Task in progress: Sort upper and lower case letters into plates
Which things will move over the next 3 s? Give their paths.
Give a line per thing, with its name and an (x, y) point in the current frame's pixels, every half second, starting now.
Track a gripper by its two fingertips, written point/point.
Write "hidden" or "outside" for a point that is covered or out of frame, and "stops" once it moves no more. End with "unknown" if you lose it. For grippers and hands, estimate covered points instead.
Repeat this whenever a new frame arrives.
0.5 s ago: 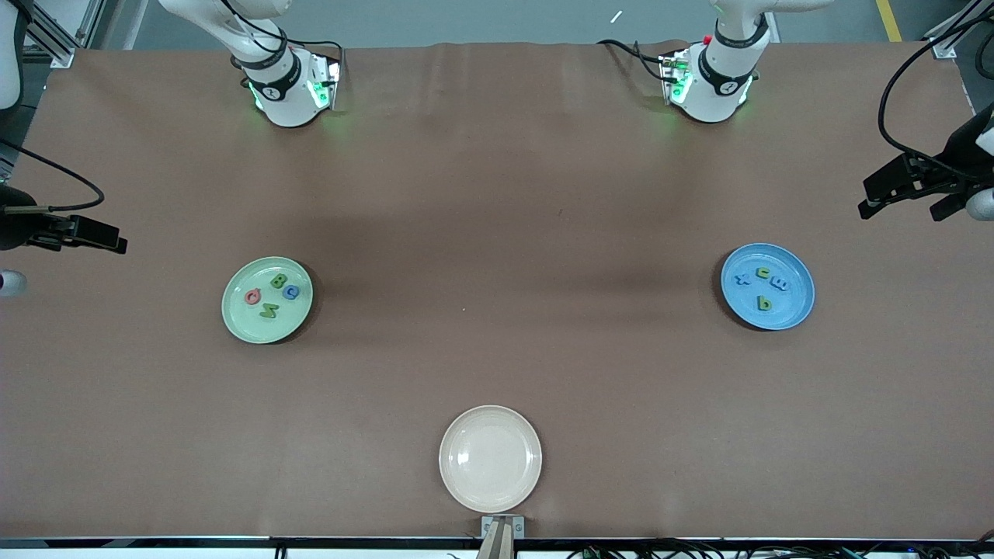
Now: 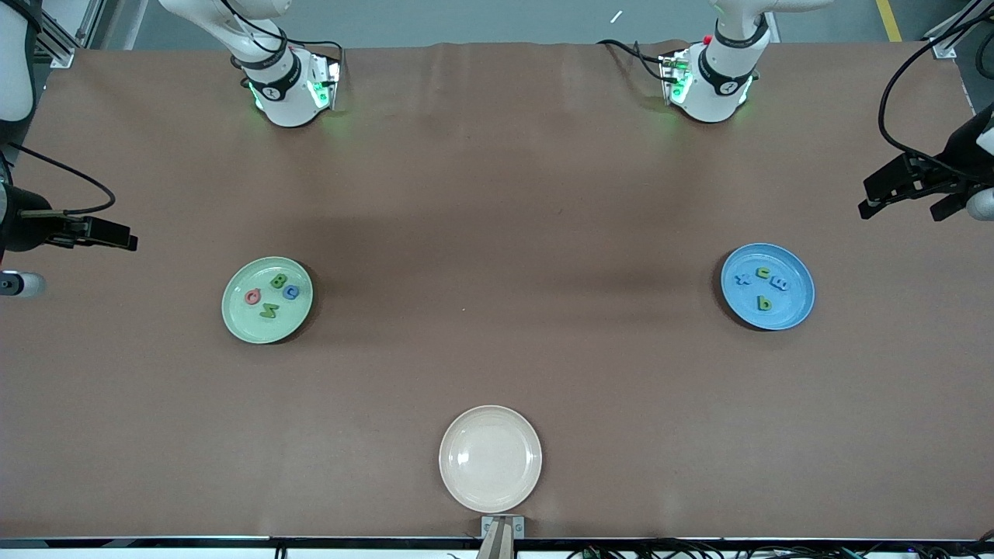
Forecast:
robot's right gripper: (78, 242)/(135, 244) (74, 221)/(132, 222) (69, 203)/(128, 204) (65, 185)/(126, 184) (53, 172)/(116, 171) (51, 168)/(114, 168) (59, 175)/(121, 175)

